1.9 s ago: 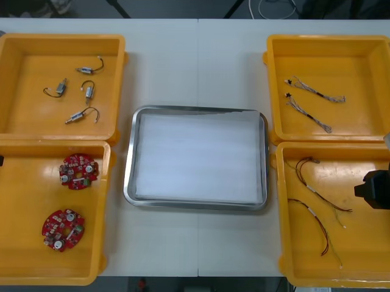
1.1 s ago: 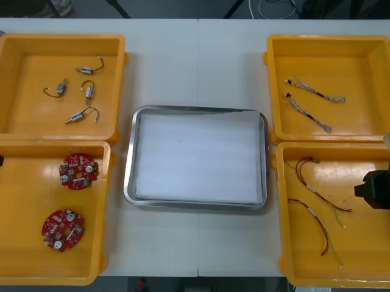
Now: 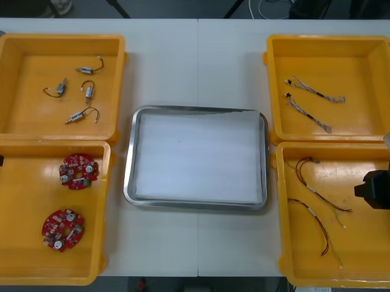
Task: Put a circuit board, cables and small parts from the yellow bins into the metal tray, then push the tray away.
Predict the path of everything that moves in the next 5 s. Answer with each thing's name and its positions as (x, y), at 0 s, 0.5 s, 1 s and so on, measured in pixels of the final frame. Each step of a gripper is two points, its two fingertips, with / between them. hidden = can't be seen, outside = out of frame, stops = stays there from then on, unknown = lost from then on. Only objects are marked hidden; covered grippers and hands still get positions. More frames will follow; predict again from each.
robot's left gripper: (2, 162)/outside (2, 162)/outside (2, 162)/outside (2, 162)/outside (10, 171)/outside (19, 169)/outside (54, 187)/(33, 185) (77, 204)/(56, 204) (81, 215)/(61, 213) (87, 212)/(67, 211) (87, 214)/(67, 213)
robot's right gripper: (355, 192)/(378, 194) (355, 192)/(378, 194) (355, 192)/(378, 194) (355, 192)/(378, 194) (356, 191)/(380, 192) (353, 188)/(377, 189) (324, 214)/(345, 212) (306, 214)/(326, 210) (306, 219)/(324, 213) (303, 223)/(321, 217) (303, 222)/(318, 217)

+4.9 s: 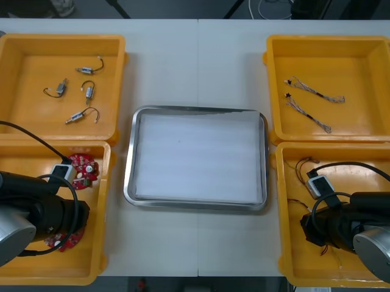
round red circuit board: (64, 231) (65, 230) (53, 228) (39, 222) (30, 194) (68, 158) (108, 165) (148, 172) (158, 175) (160, 177) (160, 177)
red, black and yellow cable: (316, 219) (314, 218) (331, 211) (345, 198) (345, 168) (349, 165) (350, 164) (350, 163) (350, 162) (350, 162) (324, 155)
robot's left gripper: (87, 215)/(67, 213) (81, 216)/(73, 215) (80, 215)/(74, 215) (59, 209)/(52, 209) (53, 176)/(45, 176) (100, 149)/(93, 147) (152, 154)/(145, 153) (172, 163)/(166, 162) (175, 165)/(168, 164) (181, 165)/(162, 164) (167, 149)/(146, 147)
robot's right gripper: (302, 223)/(319, 216) (310, 220)/(311, 220) (327, 223)/(328, 223) (351, 202)/(351, 202) (354, 178)/(354, 178) (357, 172)/(357, 172) (357, 171)/(357, 171) (358, 170)/(359, 170) (359, 170)/(359, 170) (359, 170)/(359, 170) (351, 161)/(352, 161)

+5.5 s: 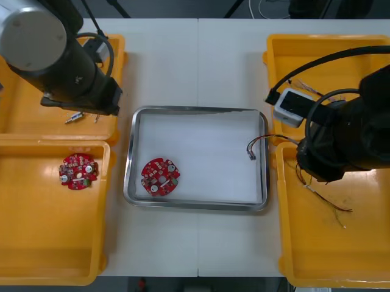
red, black and yellow cable: (291, 147) (249, 156) (230, 168) (224, 174) (221, 177) stops
small silver motor with wire: hidden (58, 89) (58, 89) (58, 89) (58, 89) (58, 89) (58, 87) (62, 84) (91, 92) (132, 114) (158, 132)
robot's left gripper: (117, 113)/(96, 110) (85, 92)/(65, 93) (77, 79)/(59, 78) (70, 76)/(53, 73) (72, 85)/(55, 84) (69, 87)/(62, 86) (68, 92)/(63, 92) (73, 82)/(68, 80) (99, 91)/(93, 90) (145, 114)/(139, 114) (166, 131)/(160, 131)
robot's right gripper: (300, 149)/(300, 149) (246, 152)/(246, 152) (236, 164)/(236, 164) (222, 173)/(222, 173) (221, 177)/(221, 176) (223, 181)/(224, 161) (235, 157)/(239, 136) (254, 131)/(264, 109) (304, 117)/(320, 99) (341, 108)/(361, 95) (347, 112)/(366, 103)

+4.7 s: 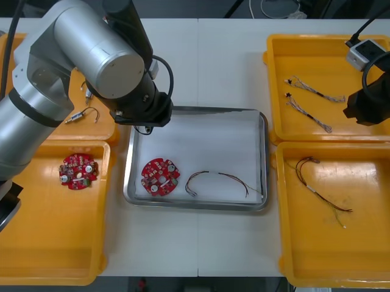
bundled white cable: (315, 91) (315, 91) (315, 91) (315, 91) (315, 91) (315, 91) (316, 92) (327, 79) (333, 80) (286, 90) (245, 120)
small silver motor with wire: (149, 125) (160, 137) (163, 148) stops
robot's left gripper: (156, 123)/(150, 123) (167, 135)/(162, 135) (171, 139)/(157, 138) (172, 140)/(153, 138) (152, 115)/(130, 117) (103, 101)/(82, 102) (86, 99)/(67, 97) (78, 111)/(64, 103) (84, 116)/(71, 108) (87, 116)/(74, 109) (86, 119)/(75, 113)
robot's right gripper: (345, 114)/(365, 102) (348, 111)/(365, 100) (342, 92)/(358, 80) (336, 86)/(350, 75) (323, 94)/(337, 85) (315, 104)/(328, 96) (322, 99)/(322, 99) (332, 85)/(332, 85) (339, 85)/(339, 85) (288, 94)/(288, 94) (252, 121)/(252, 121)

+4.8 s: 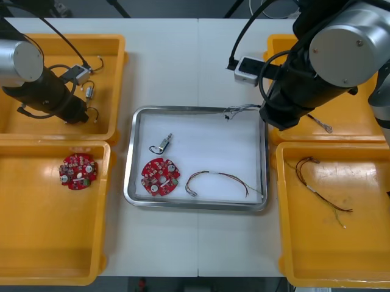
bundled white cable: (259, 111) (225, 133) (216, 146) stops
small silver motor with wire: (80, 116) (77, 114) (73, 113) (71, 106) (67, 101) (62, 97) (91, 98) (140, 106) (168, 119) (173, 127) (179, 134)
robot's left gripper: (87, 120)/(74, 112) (82, 116)/(78, 114) (78, 116)/(74, 114) (76, 108)/(70, 108) (70, 102)/(63, 101) (67, 99)/(60, 98) (91, 101)/(84, 100) (149, 106)/(142, 106) (173, 126)/(167, 125) (181, 136)/(175, 135) (189, 139)/(172, 135)
robot's right gripper: (267, 113)/(267, 113) (226, 134)/(226, 134) (222, 151)/(222, 151) (226, 153)/(229, 139) (229, 154)/(234, 135) (251, 120)/(261, 100) (300, 119)/(321, 109) (353, 136)/(377, 135) (365, 160)/(389, 160) (365, 169)/(389, 170) (354, 177)/(377, 177)

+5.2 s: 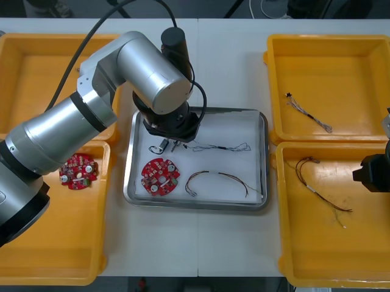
round red circuit board: (160, 177) (160, 177) (160, 177) (160, 177) (160, 177) (160, 177) (160, 177) (160, 177) (161, 178) (157, 170) (161, 148)
red, black and yellow cable: (220, 178) (220, 178) (220, 178) (220, 178) (220, 178) (220, 178) (220, 178) (220, 178) (220, 182) (217, 171) (219, 149)
bundled white cable: (217, 147) (217, 147) (217, 147) (217, 147) (217, 147) (217, 147) (217, 147) (217, 147) (219, 151) (214, 141) (216, 120)
small silver motor with wire: (163, 145) (163, 145) (163, 145) (163, 145) (163, 145) (163, 145) (163, 145) (163, 145) (165, 146) (160, 139) (163, 118)
small silver motor with wire: (181, 137) (181, 137) (181, 137) (181, 137) (181, 137) (181, 137) (181, 137) (181, 137) (184, 140) (178, 132) (181, 112)
metal tray with white liner: (197, 158) (197, 158) (197, 158) (197, 158) (197, 158) (197, 158) (197, 158) (197, 158) (198, 162) (194, 152) (197, 130)
robot's left gripper: (188, 139)/(169, 135) (166, 118)/(145, 115) (117, 106)/(96, 101) (65, 117)/(43, 117) (32, 139)/(10, 137) (29, 142)/(7, 140) (22, 142)/outside (15, 151)/outside stops
robot's right gripper: (354, 177)/(376, 178) (346, 174)/(368, 172) (301, 165)/(319, 155) (246, 182)/(259, 163) (225, 205)/(233, 184) (203, 216)/(208, 195) (198, 223)/(201, 202) (194, 221)/(197, 201) (195, 213)/(196, 206) (194, 201)/(194, 195) (198, 174)/(198, 169)

